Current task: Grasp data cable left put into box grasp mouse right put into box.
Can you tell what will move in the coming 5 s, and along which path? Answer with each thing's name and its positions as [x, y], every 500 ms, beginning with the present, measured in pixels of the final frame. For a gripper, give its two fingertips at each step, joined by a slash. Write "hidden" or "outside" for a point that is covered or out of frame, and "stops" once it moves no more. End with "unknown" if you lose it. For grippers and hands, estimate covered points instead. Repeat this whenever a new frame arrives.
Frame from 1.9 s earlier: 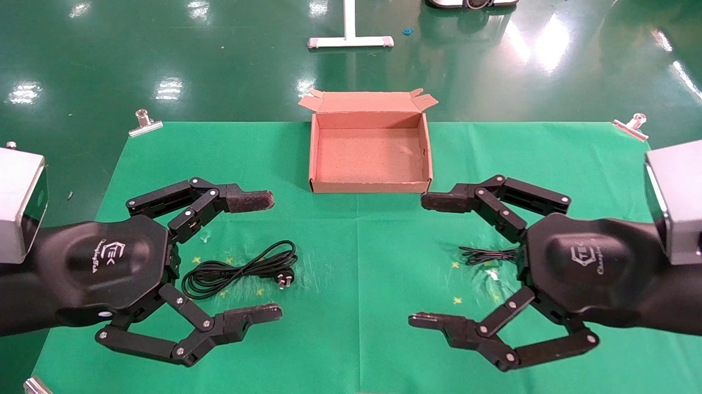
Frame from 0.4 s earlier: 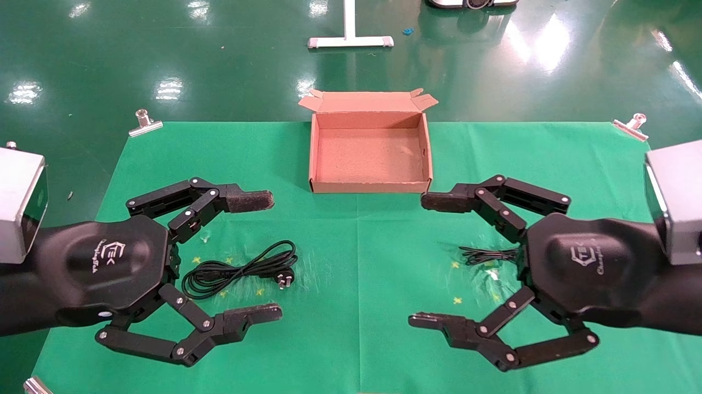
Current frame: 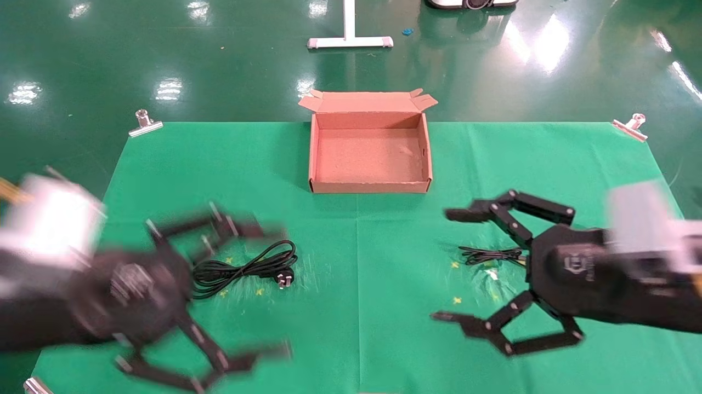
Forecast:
black coiled power cable: [239, 270] [239, 270] [239, 270] [239, 270] [239, 270] [239, 270] [239, 270] [240, 263] [264, 235] [293, 202] [321, 175]
black wired mouse: [529, 258] [529, 258] [529, 258] [529, 258] [529, 258] [529, 258] [529, 258] [529, 258] [537, 246] [548, 230] [557, 210]
robot's left gripper: [280, 350]/[279, 276] [245, 302]/[242, 254] [238, 278]/[233, 235] [241, 276]/[234, 234] [241, 276]/[234, 234] [241, 276]/[234, 234] [241, 275]/[235, 235] [243, 270]/[238, 240] [243, 262]/[241, 249] [256, 233]/[255, 227] [338, 169]/[338, 163]
robot's right gripper: [445, 299]/[456, 230] [469, 287]/[482, 229] [466, 279]/[480, 221] [477, 284]/[490, 229] [497, 279]/[511, 236] [486, 267]/[502, 229] [484, 267]/[498, 230] [484, 263]/[496, 234] [484, 256]/[490, 242] [492, 221]/[493, 217] [522, 159]/[523, 157]

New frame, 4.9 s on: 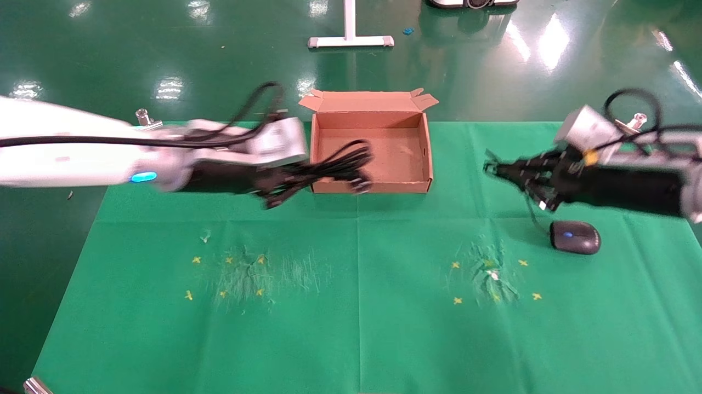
black coiled power cable: [317, 175] [339, 172] [360, 169] [374, 167] stops
black wired mouse: [556, 217] [561, 182] [566, 148] [547, 125] [461, 116] [379, 116] [368, 139] [356, 154] stops
robot's left gripper: [318, 179]/[317, 173] [378, 156]/[378, 151] [375, 153]/[375, 147] [305, 125]/[302, 110] [245, 124]/[234, 92] [244, 130]/[229, 88] [243, 131]/[227, 87] [244, 131]/[228, 88] [244, 131]/[228, 88] [244, 131]/[228, 88] [249, 140]/[233, 97]
robot's right gripper: [511, 173]/[513, 171] [578, 121]/[580, 118] [604, 85]/[606, 83] [576, 45]/[579, 43] [462, 42]/[464, 39] [363, 66]/[364, 64] [376, 96]/[377, 94] [374, 97]/[379, 90] [375, 118]/[389, 96] [383, 150]/[406, 111] [397, 192]/[420, 139]

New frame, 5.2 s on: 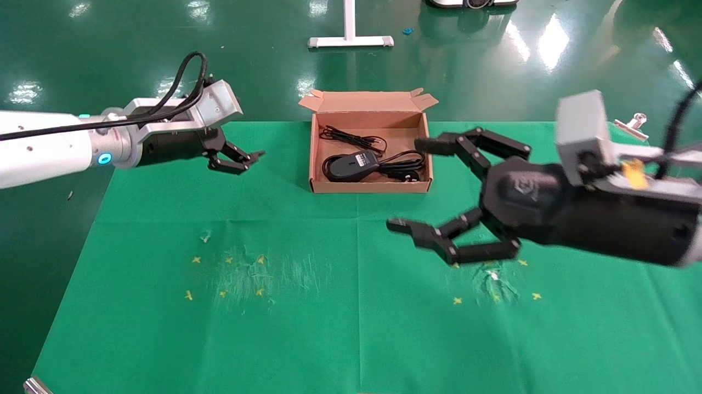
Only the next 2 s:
robot's left gripper: [259, 154]/[242, 113] [288, 191]/[268, 150] [302, 219]/[283, 172] [292, 261]/[278, 193] [264, 314]/[260, 220]
robot's right gripper: [404, 217]/[424, 157] [426, 294]/[435, 209] [429, 306]/[436, 217] stops

